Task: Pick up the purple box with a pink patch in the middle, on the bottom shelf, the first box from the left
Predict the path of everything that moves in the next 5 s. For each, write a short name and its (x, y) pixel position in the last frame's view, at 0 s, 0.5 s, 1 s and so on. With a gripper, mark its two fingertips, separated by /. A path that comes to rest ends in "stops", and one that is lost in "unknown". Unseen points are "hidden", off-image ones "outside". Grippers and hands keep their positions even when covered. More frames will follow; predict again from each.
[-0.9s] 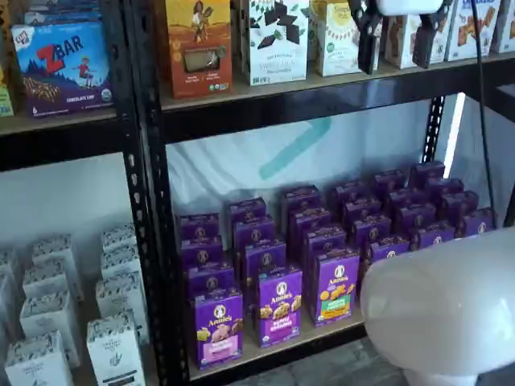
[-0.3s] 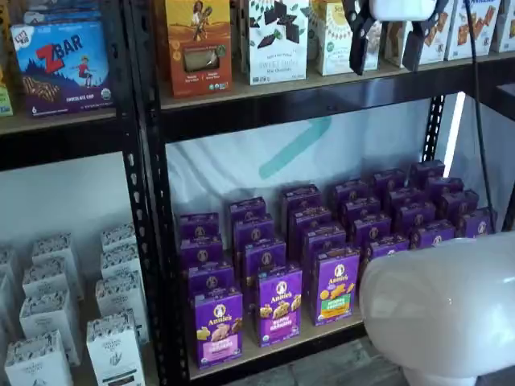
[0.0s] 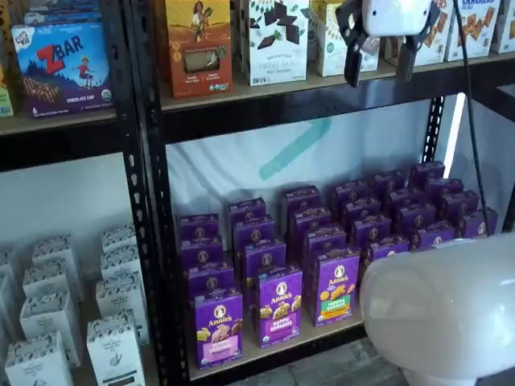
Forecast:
black two-finger gripper: (353, 86)/(404, 83) (340, 120)/(389, 116) (326, 163)/(372, 159) (311, 206)/(352, 202) (297, 241)/(340, 238) (288, 263)/(329, 258) (280, 278)/(320, 271) (274, 285)/(313, 279) (268, 291)/(306, 285) (263, 298)/(299, 292) (255, 296)/(293, 289)

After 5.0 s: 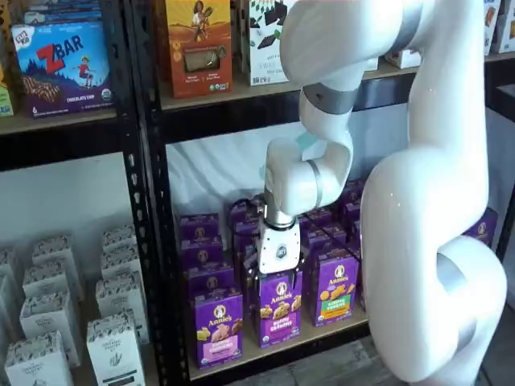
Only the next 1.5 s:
black two-finger gripper: (255, 296)/(293, 289) (248, 295)/(284, 286) (242, 292)/(276, 284) (239, 291)/(272, 285)

